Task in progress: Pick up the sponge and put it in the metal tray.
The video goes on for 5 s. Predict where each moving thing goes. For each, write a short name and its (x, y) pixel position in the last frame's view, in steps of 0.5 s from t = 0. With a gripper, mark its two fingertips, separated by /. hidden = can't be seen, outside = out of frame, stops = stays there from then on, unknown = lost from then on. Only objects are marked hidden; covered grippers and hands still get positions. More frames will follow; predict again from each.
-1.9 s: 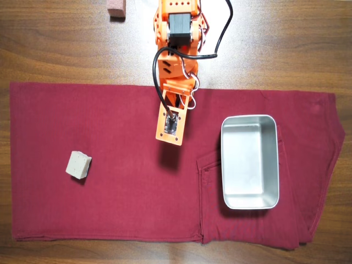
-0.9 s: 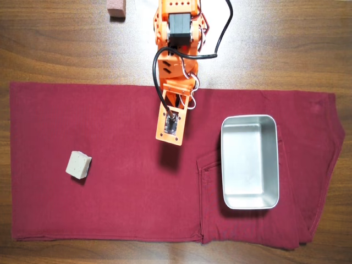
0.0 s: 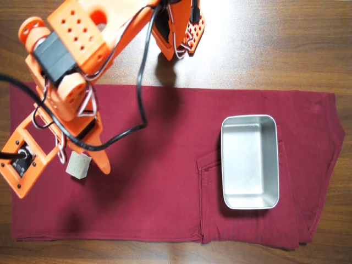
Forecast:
beige sponge: (79, 164) (79, 164) (79, 164) (158, 176) (238, 188) hidden hidden (236, 156) stops
orange gripper: (68, 144)/(107, 173) (64, 155)/(90, 184) (71, 157)/(85, 176) (150, 172)/(167, 180) (230, 181)/(253, 181) (242, 160)/(268, 157) (227, 178)/(256, 173) (183, 179)/(194, 177) (166, 144)/(171, 144) (168, 120)/(173, 121) (169, 117)/(174, 117)

